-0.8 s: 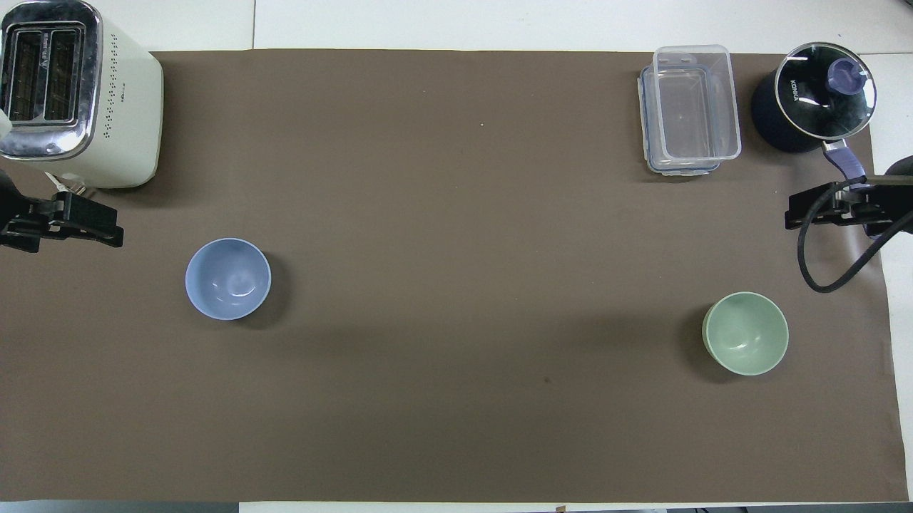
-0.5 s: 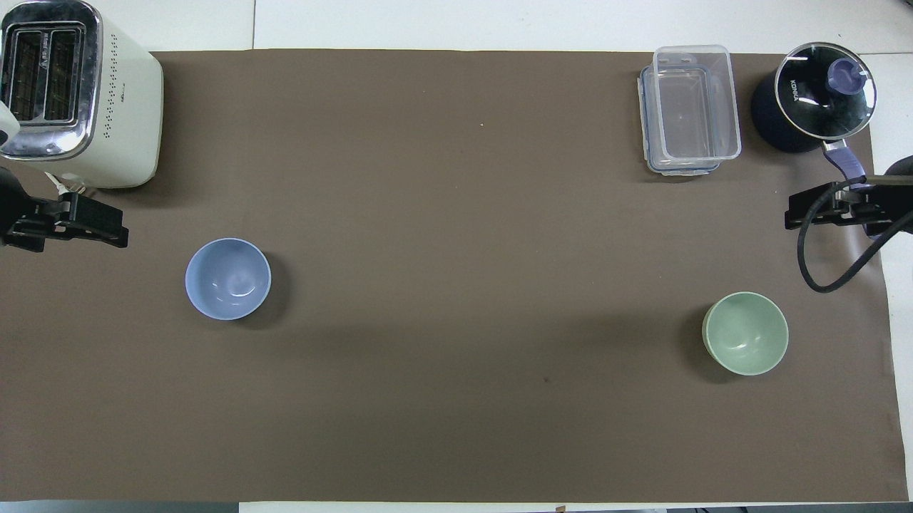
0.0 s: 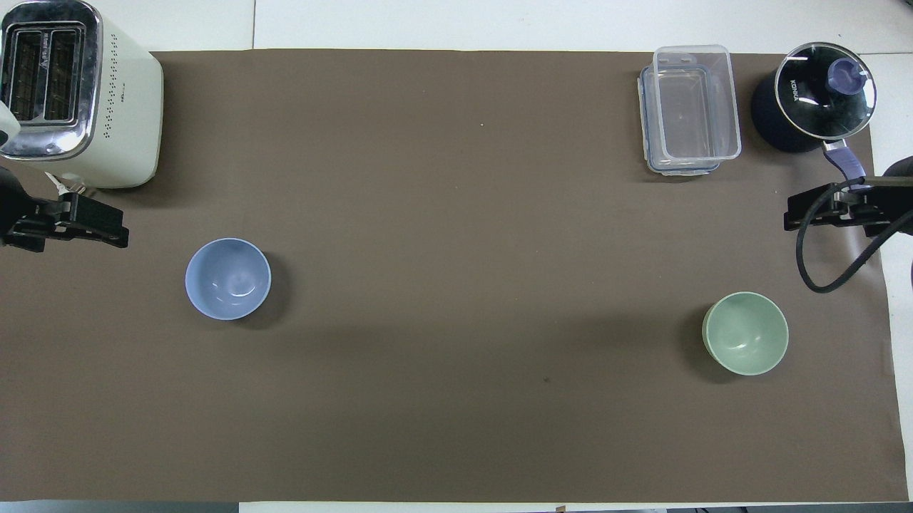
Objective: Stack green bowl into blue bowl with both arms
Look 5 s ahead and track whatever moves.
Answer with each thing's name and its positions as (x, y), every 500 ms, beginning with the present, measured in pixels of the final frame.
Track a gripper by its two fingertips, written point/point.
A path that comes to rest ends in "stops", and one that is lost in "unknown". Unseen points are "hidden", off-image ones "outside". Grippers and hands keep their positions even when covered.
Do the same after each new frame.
blue bowl: (228, 279) (228, 279) (228, 279) (228, 279) (231, 279) (235, 265) (365, 239) (435, 276) (440, 283) stops
green bowl: (746, 333) (746, 333) (746, 333) (746, 333) (746, 333) (745, 333) (760, 310) (772, 278) (751, 245) (651, 243) (539, 256)
robot's left gripper: (118, 236)/(38, 242) (145, 229)/(72, 235) (217, 259)/(163, 259) (225, 273)/(178, 270) (205, 273)/(189, 271) (192, 260)/(190, 260) (321, 240)/(319, 241) (407, 282)/(405, 282) (414, 282)/(395, 283) (356, 251)/(299, 259) (202, 227)/(138, 231)
robot's right gripper: (867, 227)/(790, 221) (856, 254)/(784, 249) (834, 297)/(771, 292) (821, 313)/(765, 312) (804, 326)/(763, 325) (777, 332)/(774, 332) (797, 309)/(794, 310) (814, 272)/(811, 272) (801, 240)/(797, 240) (714, 241)/(710, 241) (580, 260)/(577, 260)

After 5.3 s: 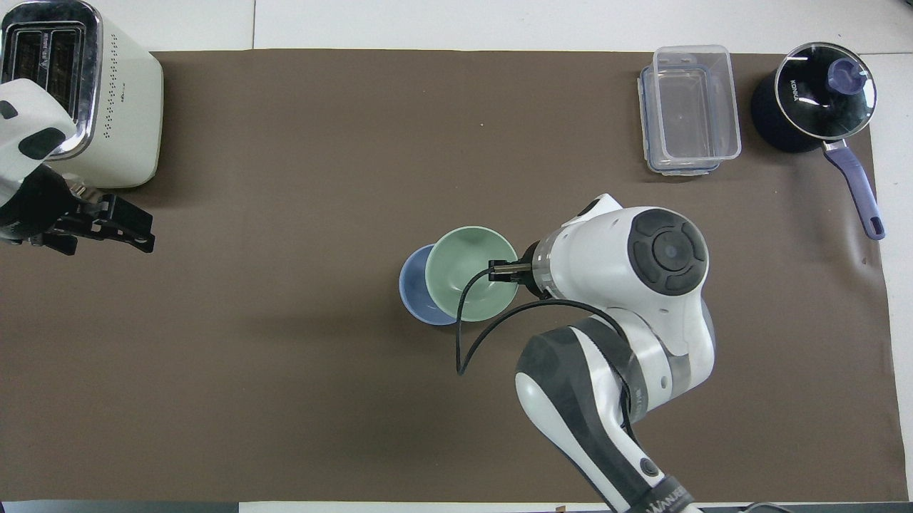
green bowl: (472, 274) (453, 281) (434, 285) stops
robot's left gripper: (146, 242)/(72, 245) (131, 245)/(53, 248) (142, 240)/(66, 243) (138, 235)/(62, 238) (135, 227)/(59, 229) (135, 226)/(58, 228) stops
robot's right gripper: (515, 274)/(512, 274) (493, 282)/(490, 282) (472, 284)/(469, 285) (474, 283)/(471, 283) (475, 285)/(473, 285) (486, 287)/(469, 287) (585, 259)/(531, 250) (731, 228)/(668, 216) (832, 215)/(760, 203) (858, 225)/(780, 211) (860, 227)/(782, 214)

